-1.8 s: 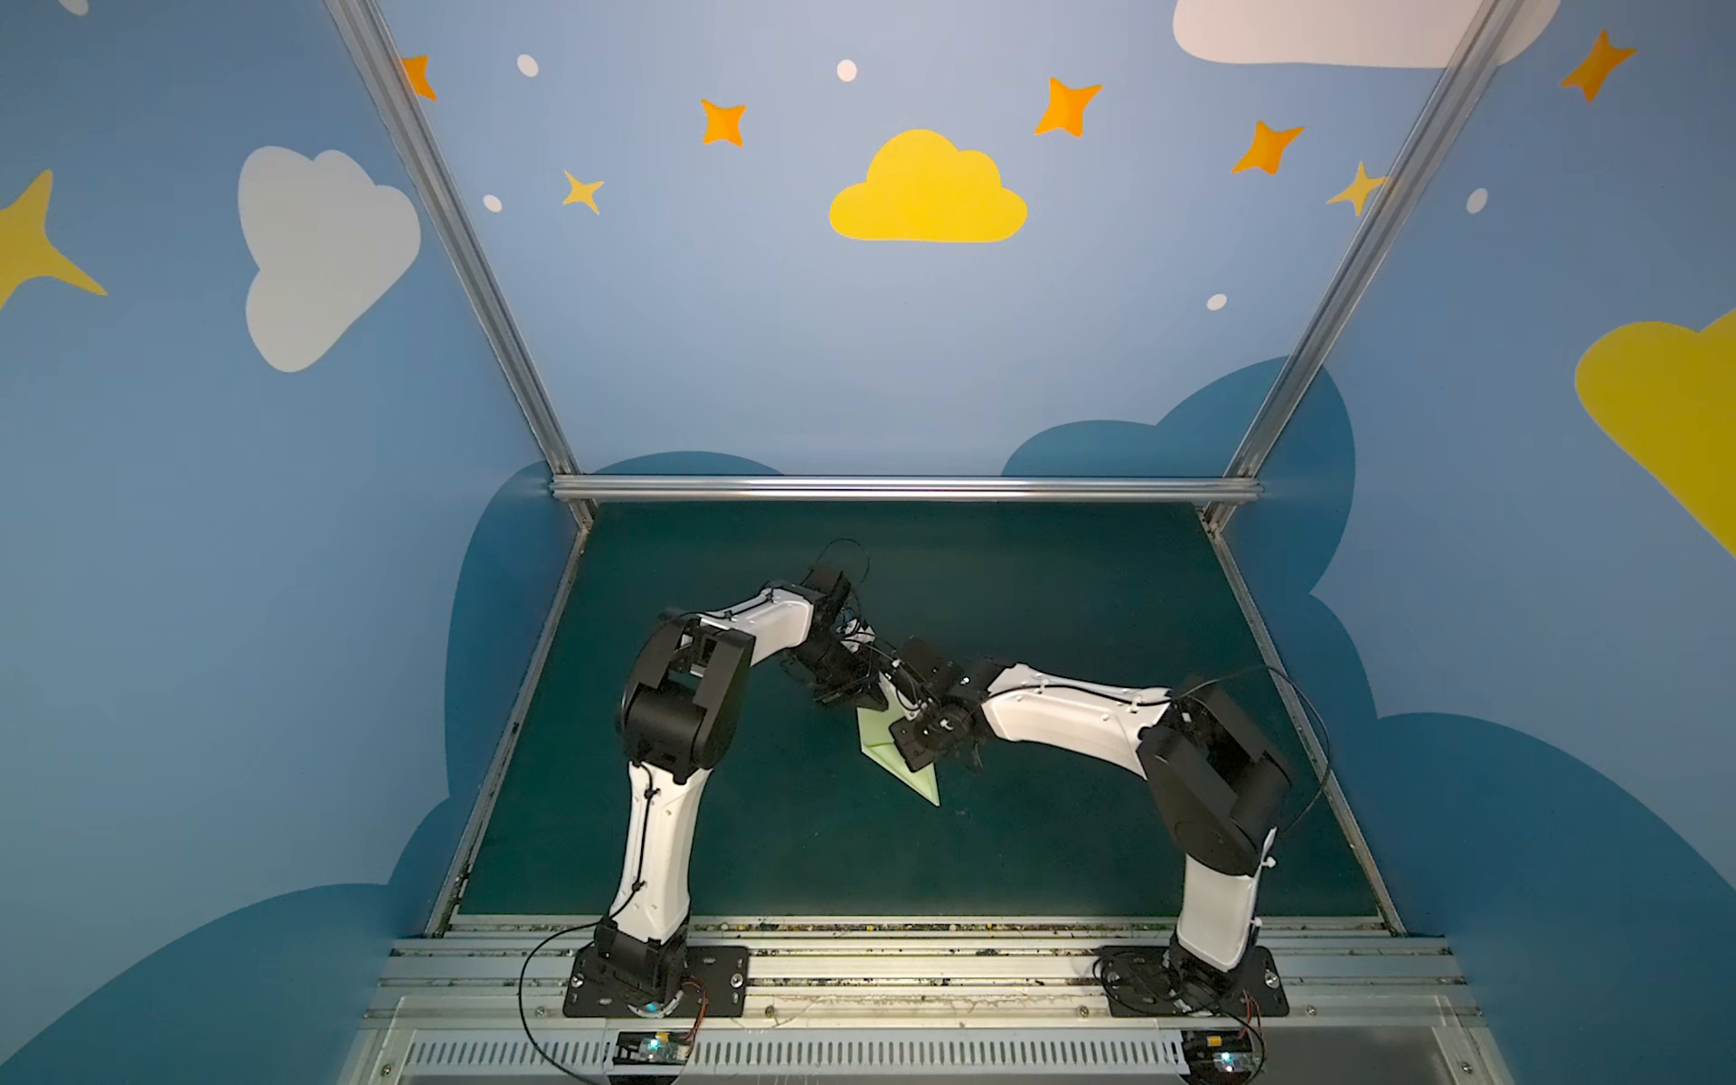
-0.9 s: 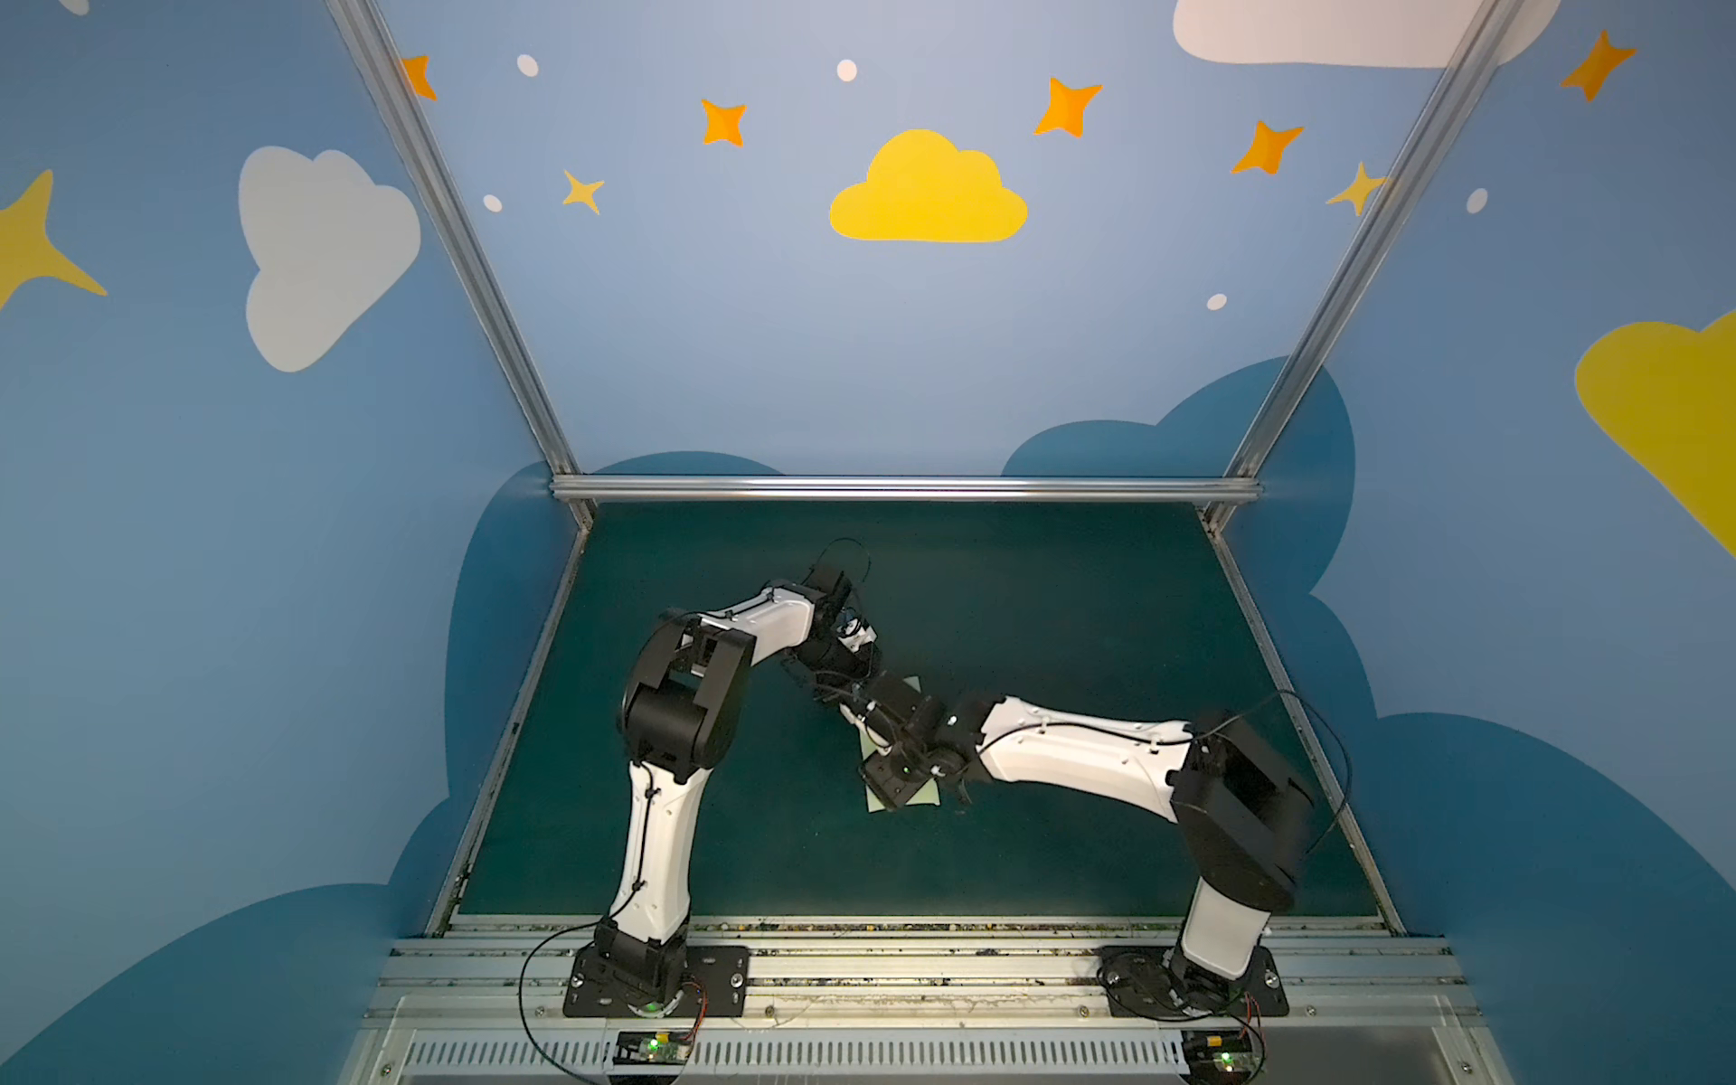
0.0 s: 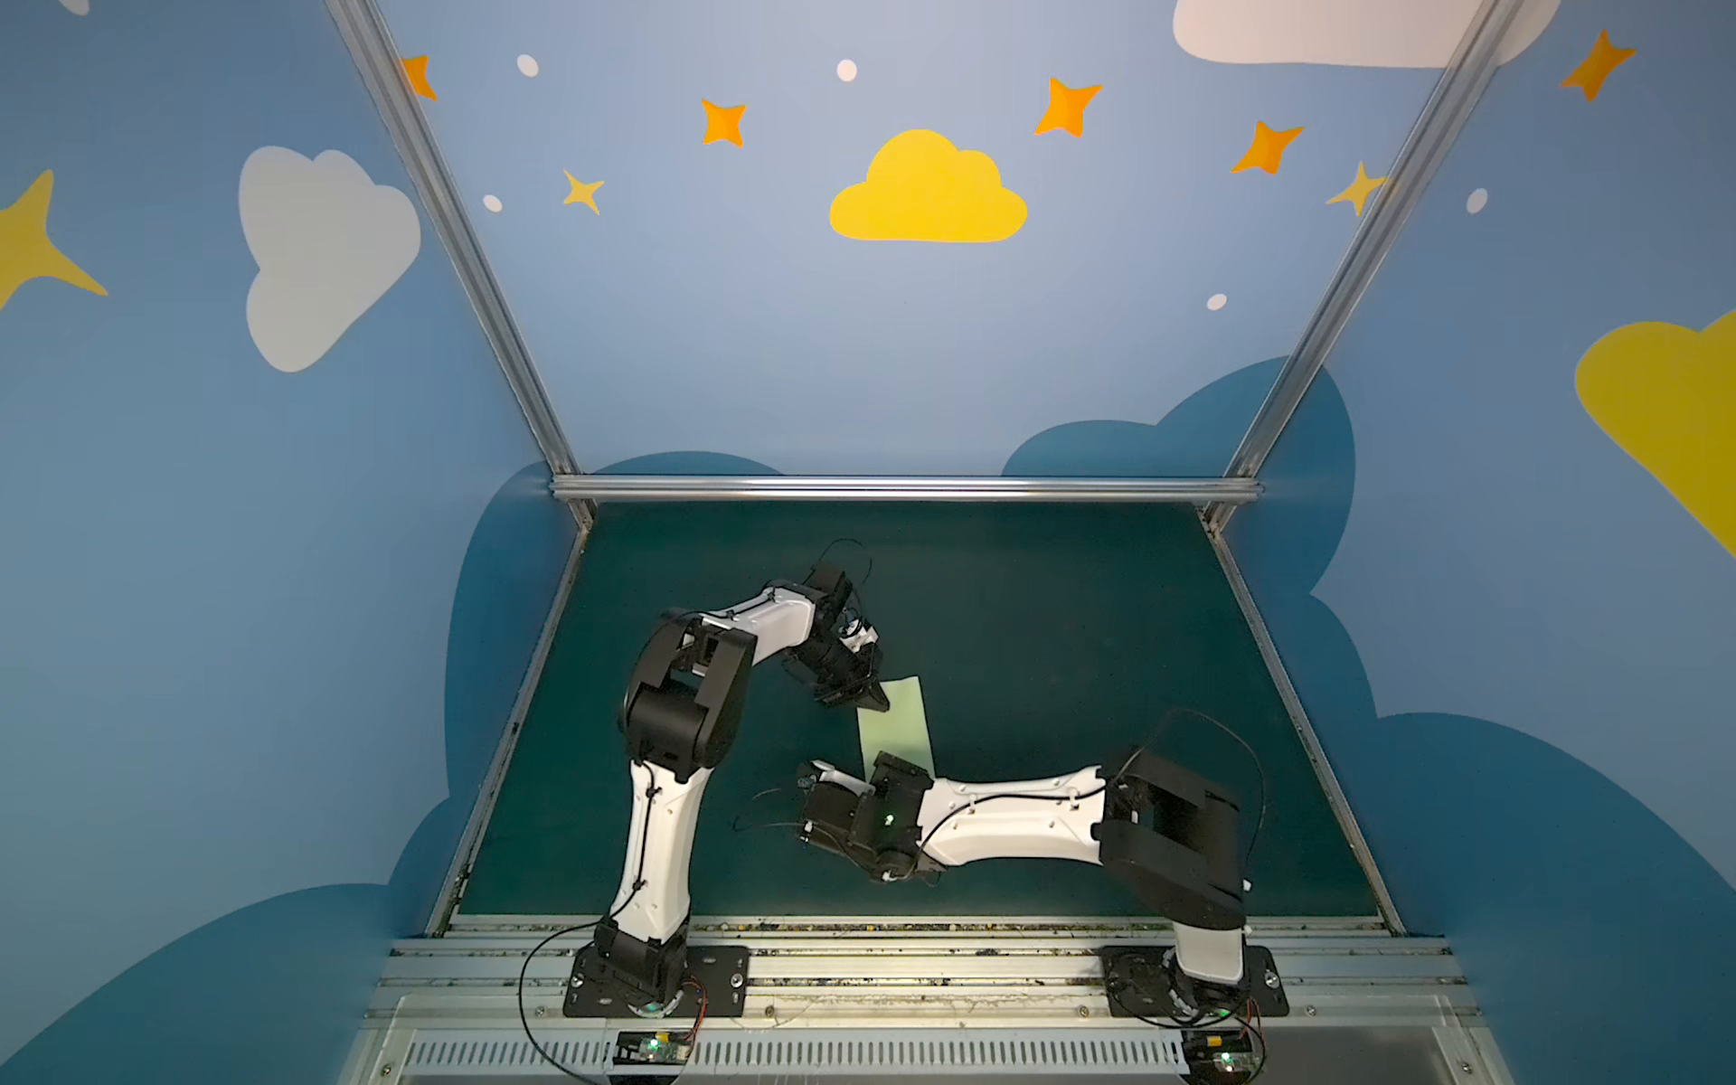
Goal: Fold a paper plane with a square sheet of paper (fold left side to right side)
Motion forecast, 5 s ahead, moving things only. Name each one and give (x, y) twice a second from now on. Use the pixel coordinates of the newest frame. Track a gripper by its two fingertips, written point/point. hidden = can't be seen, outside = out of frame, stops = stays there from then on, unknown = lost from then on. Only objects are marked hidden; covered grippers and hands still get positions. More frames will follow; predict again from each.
right gripper: (871, 827)/(865, 797) (873, 811)/(868, 803) (876, 803)/(871, 795) (890, 773)/(884, 765) (906, 765)/(901, 757) (914, 759)/(908, 751) (917, 755)/(911, 747) stops

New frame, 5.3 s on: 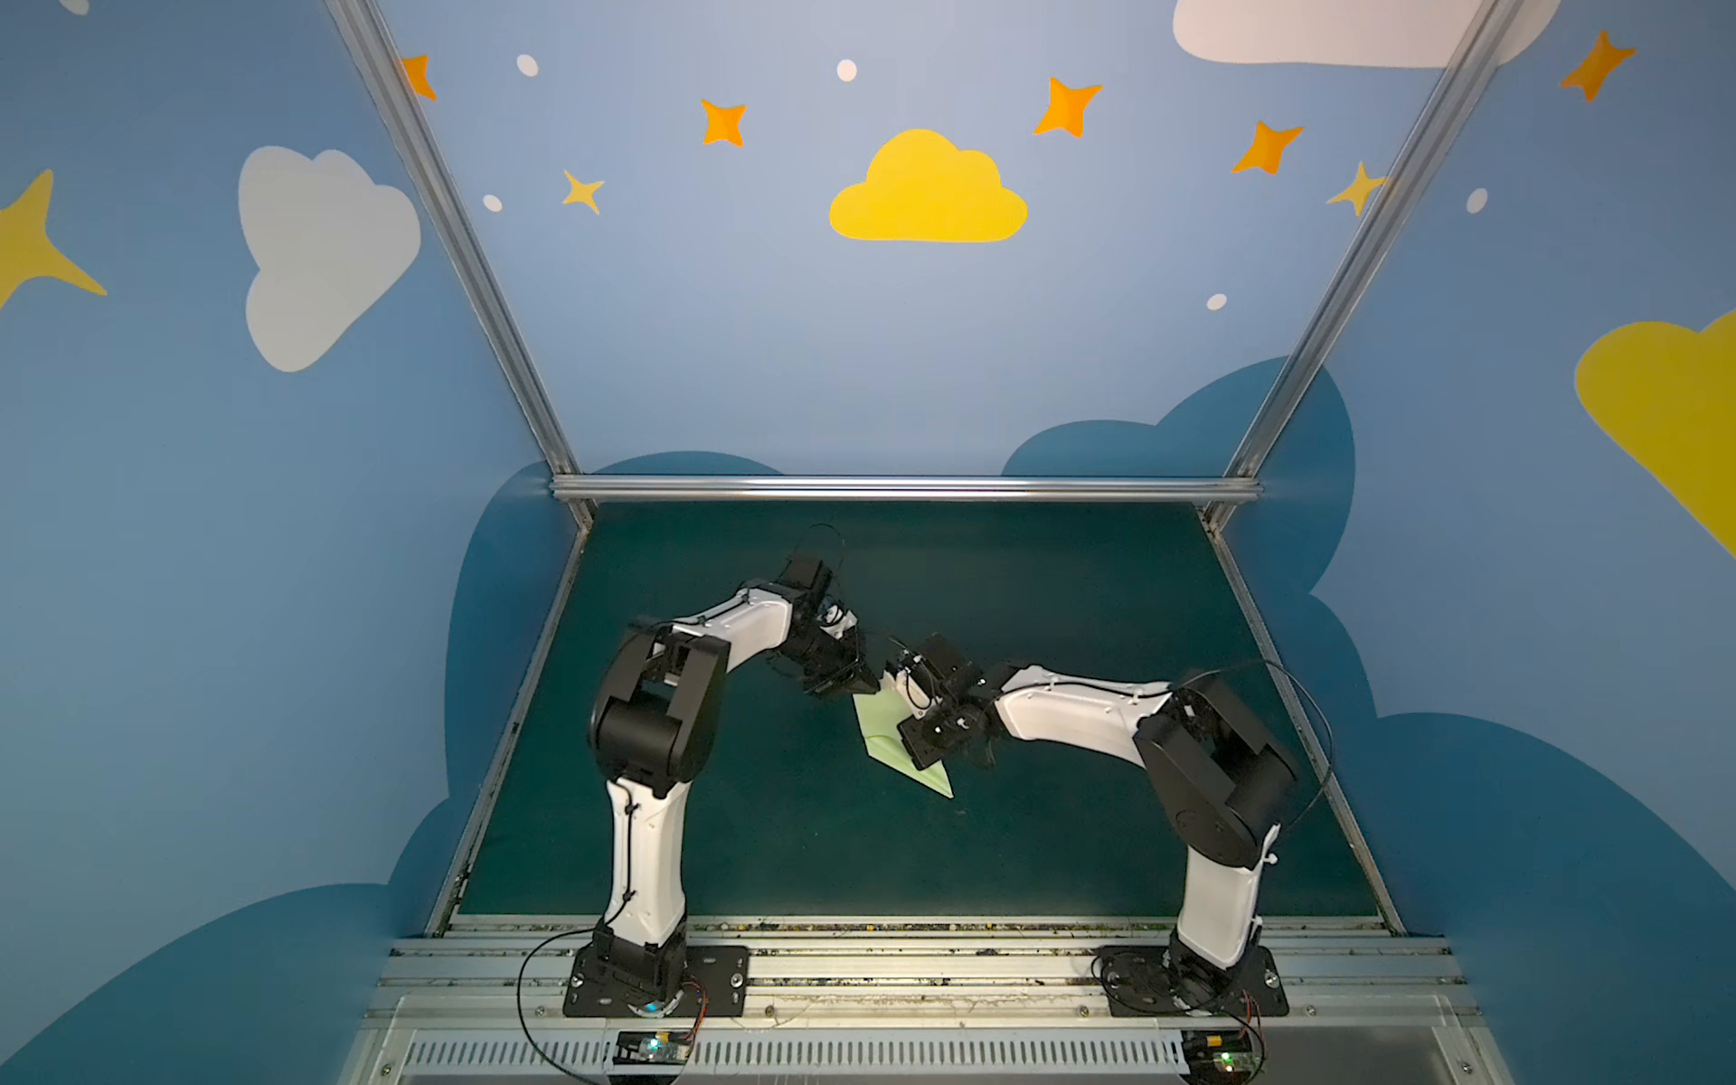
left gripper: (873, 694)/(879, 689) (885, 714)/(891, 709) (895, 733)/(901, 727) (895, 747)/(901, 742) stops
right gripper: (925, 749)/(920, 741) (925, 749)/(920, 741) (925, 749)/(920, 741) (925, 749)/(920, 741) (925, 749)/(920, 741) (919, 753)/(915, 745) (910, 759)/(907, 751) (898, 766)/(895, 758) (903, 771)/(900, 763) (921, 780)/(918, 772) (947, 792)/(944, 784)

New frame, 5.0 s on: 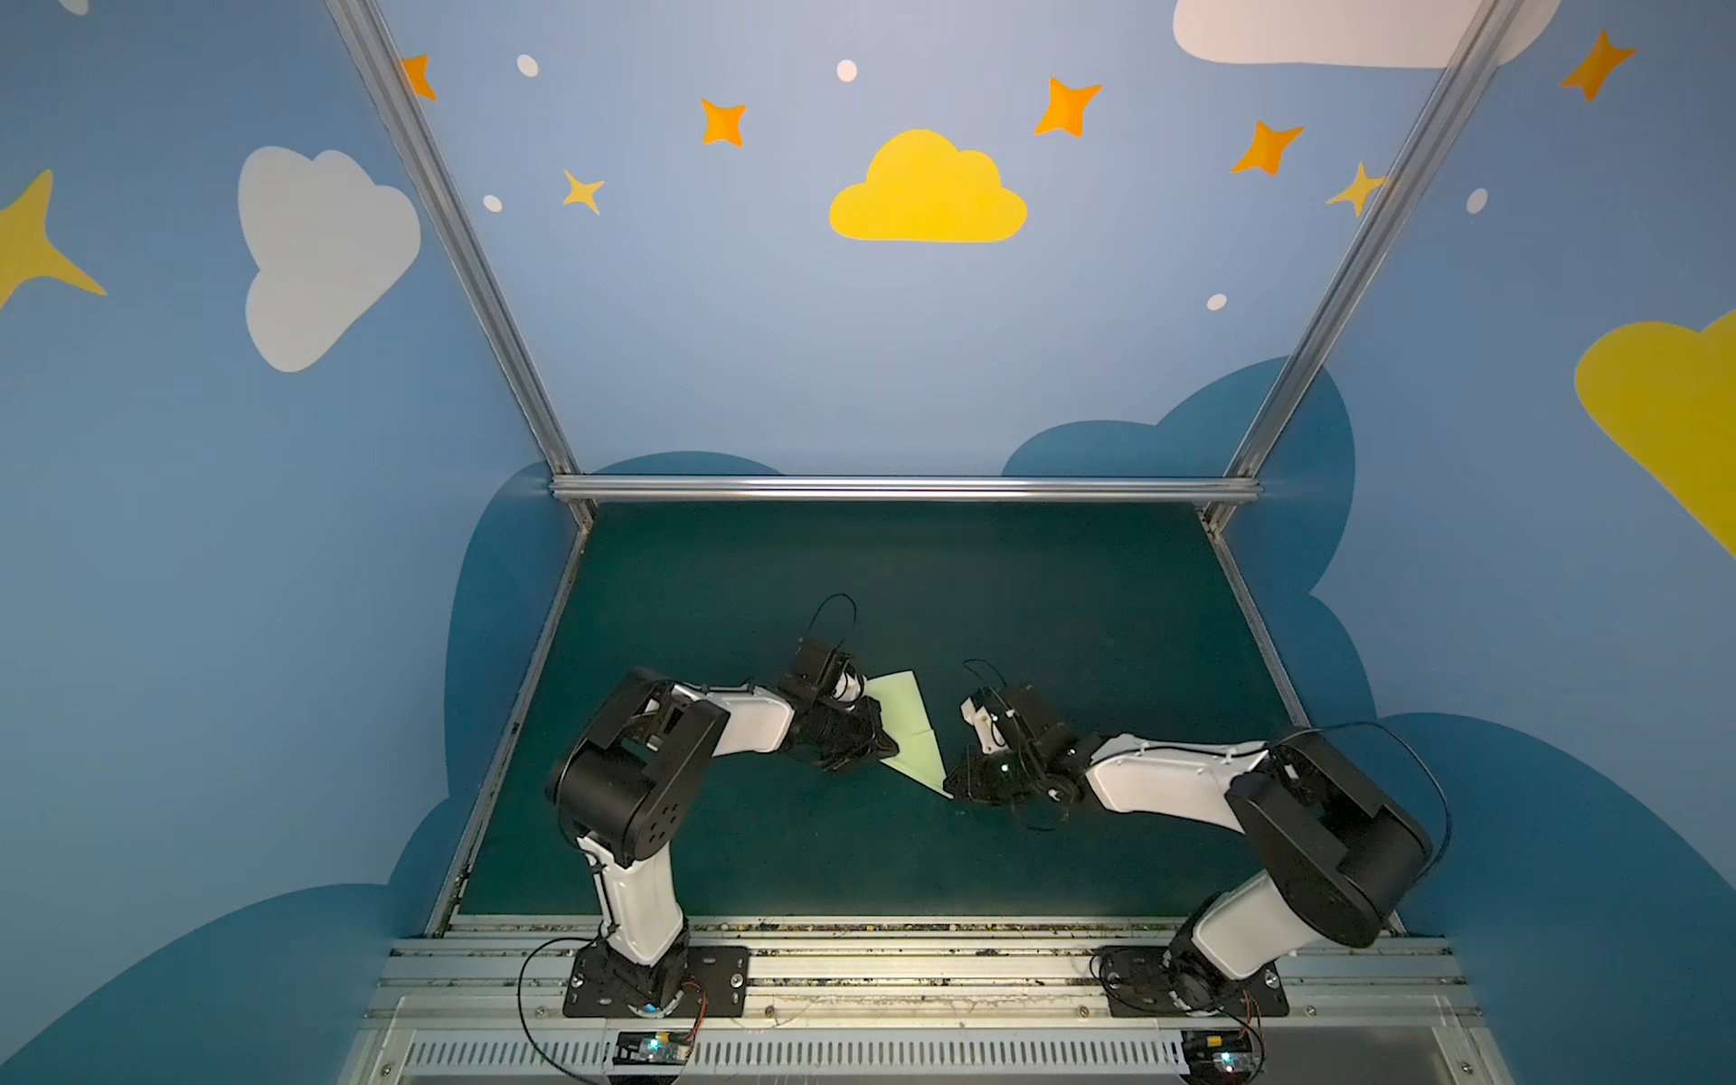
left gripper: (895, 751)/(901, 746) (895, 751)/(901, 746) (895, 751)/(901, 746) (881, 747)/(887, 742) (842, 730)/(847, 724) (904, 759)/(910, 753) (909, 768)/(916, 762) (901, 768)/(909, 762) (876, 756)/(884, 751) stops

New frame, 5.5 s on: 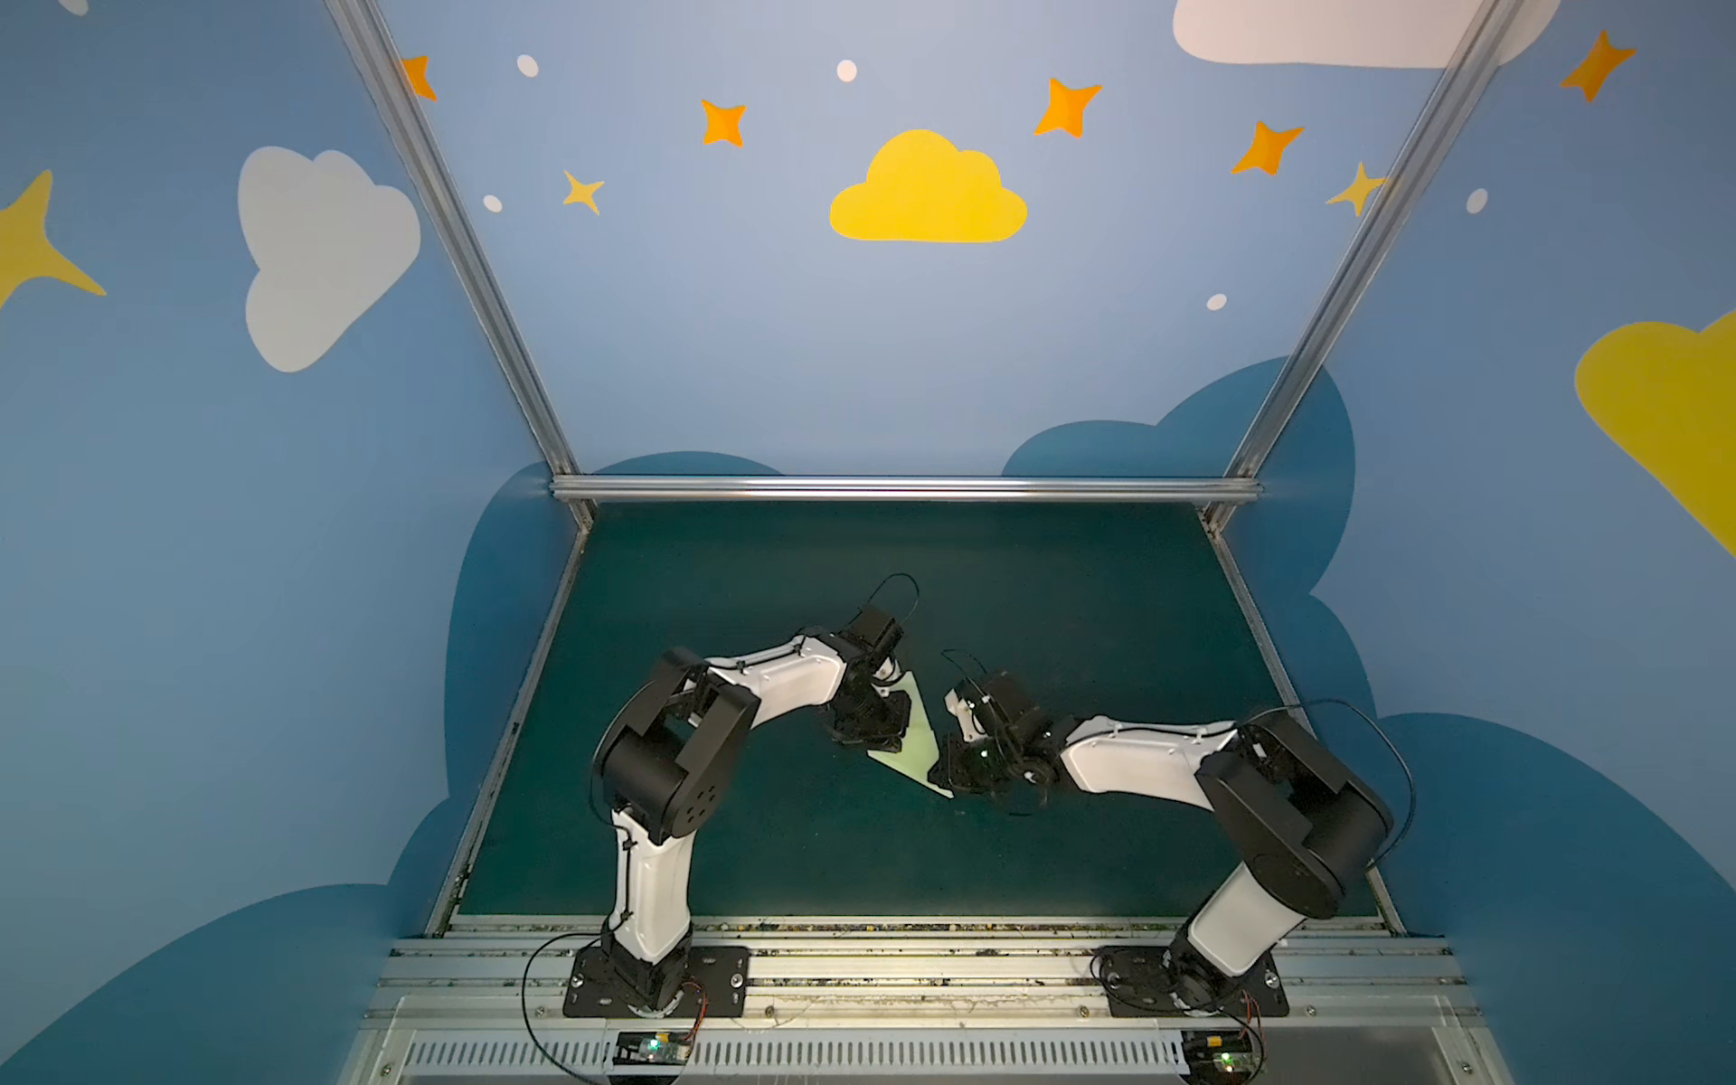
right gripper: (930, 781)/(928, 773) (940, 793)/(937, 785) (980, 809)/(977, 801) (1001, 808)/(998, 800) (968, 773)/(965, 765) (945, 757)/(942, 749) (935, 758)/(932, 750) (926, 763)/(923, 755) (919, 770)/(914, 761) stops

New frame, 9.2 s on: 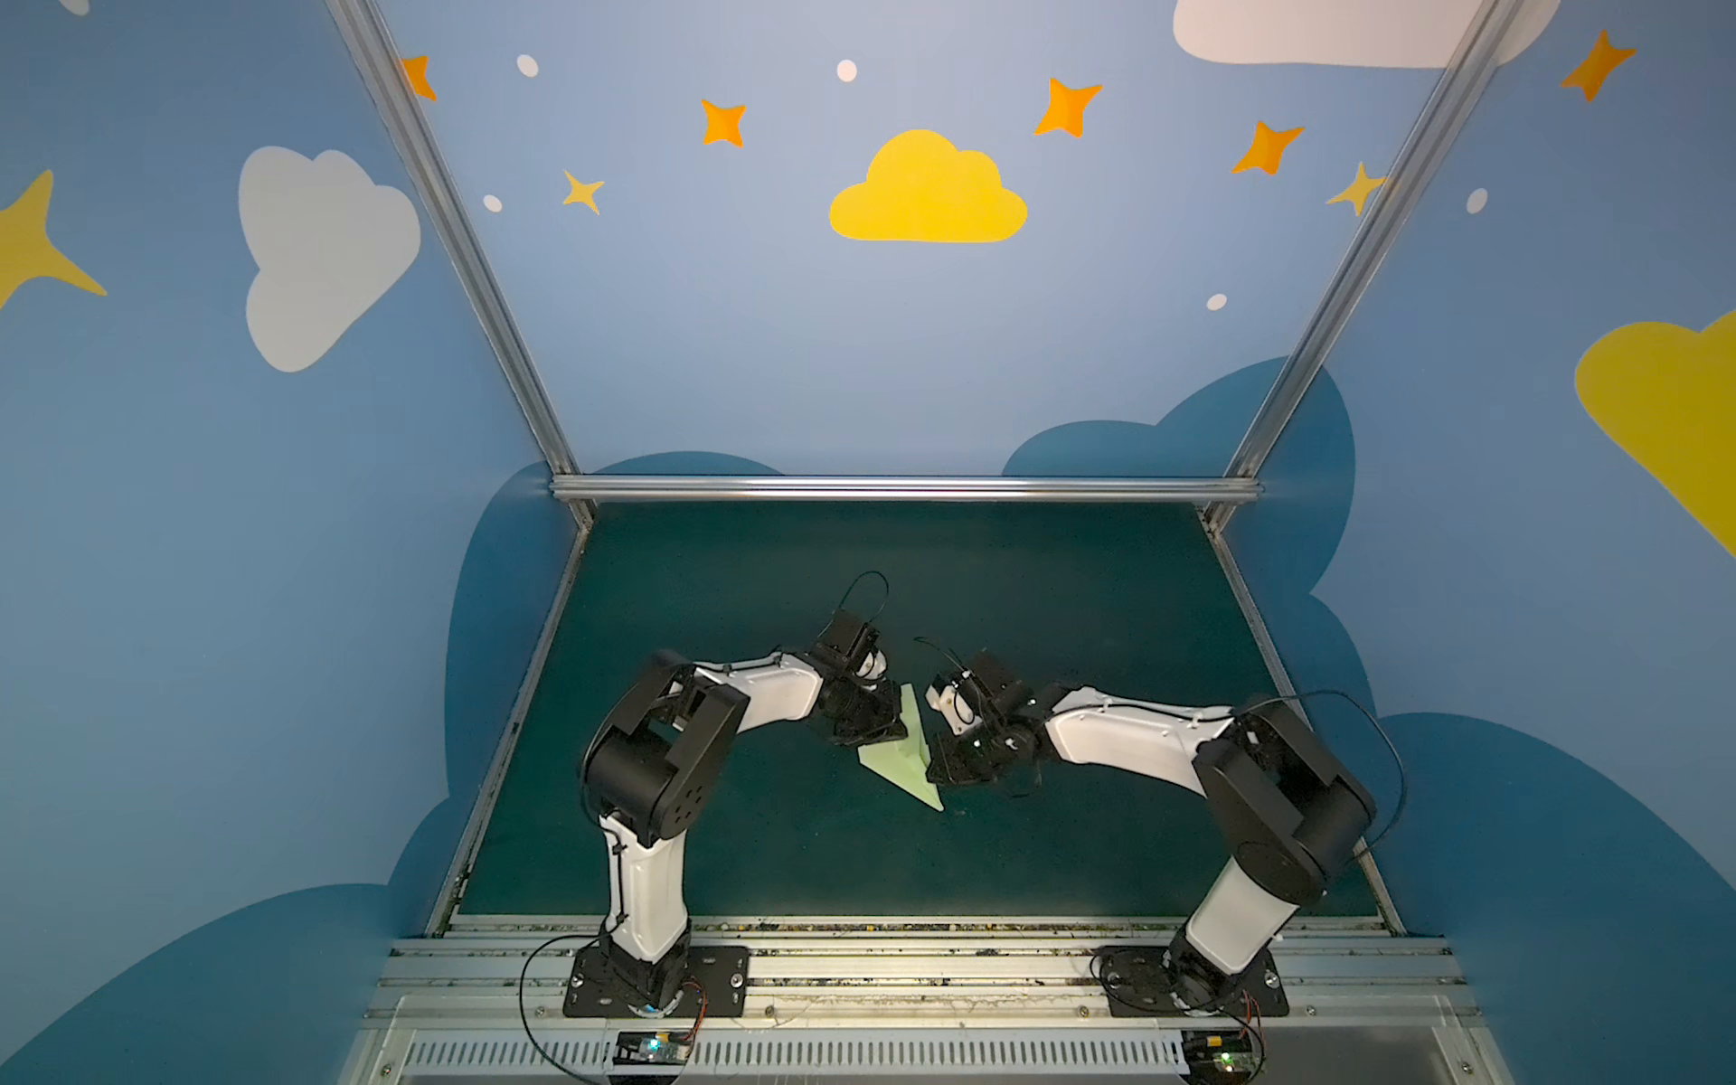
left gripper: (903, 738)/(909, 732) (903, 738)/(909, 732) (903, 738)/(909, 732) (903, 738)/(909, 732) (900, 736)/(905, 731) (905, 753)/(910, 748) (909, 767)/(914, 762) (890, 746)/(895, 740) (849, 703)/(854, 698) (866, 697)/(871, 691) (909, 741)/(914, 735)

